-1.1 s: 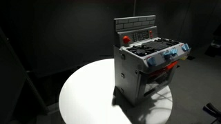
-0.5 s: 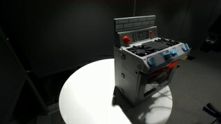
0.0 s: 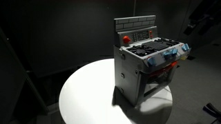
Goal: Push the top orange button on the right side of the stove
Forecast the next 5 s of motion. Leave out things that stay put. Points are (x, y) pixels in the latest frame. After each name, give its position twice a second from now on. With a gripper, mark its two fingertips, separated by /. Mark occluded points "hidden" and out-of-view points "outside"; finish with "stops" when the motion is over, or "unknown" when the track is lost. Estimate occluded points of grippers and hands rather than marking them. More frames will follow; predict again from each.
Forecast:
black robot gripper: (186, 34)/(200, 33) (175, 27)/(189, 26) (169, 27)/(183, 26) (166, 28)/(180, 27) (162, 31)/(175, 29) (158, 32)/(171, 30) (154, 32)/(167, 30) (152, 33)/(165, 31) (151, 33)/(164, 31) (151, 33)/(164, 31) (154, 33)/(168, 31)

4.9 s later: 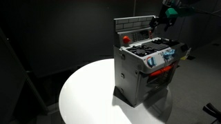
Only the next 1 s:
black robot gripper: (152, 32)/(165, 31) (161, 34)/(176, 32) (181, 32)/(197, 31)

